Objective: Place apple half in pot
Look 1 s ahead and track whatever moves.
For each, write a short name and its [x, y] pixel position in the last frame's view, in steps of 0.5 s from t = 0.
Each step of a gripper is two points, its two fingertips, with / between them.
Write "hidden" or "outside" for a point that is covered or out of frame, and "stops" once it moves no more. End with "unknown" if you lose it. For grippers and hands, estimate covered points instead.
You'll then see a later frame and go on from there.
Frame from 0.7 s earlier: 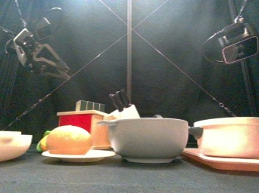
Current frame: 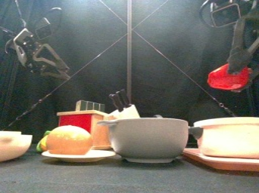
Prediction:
red apple half: [229, 77] [232, 107] hidden
right gripper: [231, 74]/[235, 91] [231, 108]/[245, 111] [234, 110]/[246, 117]

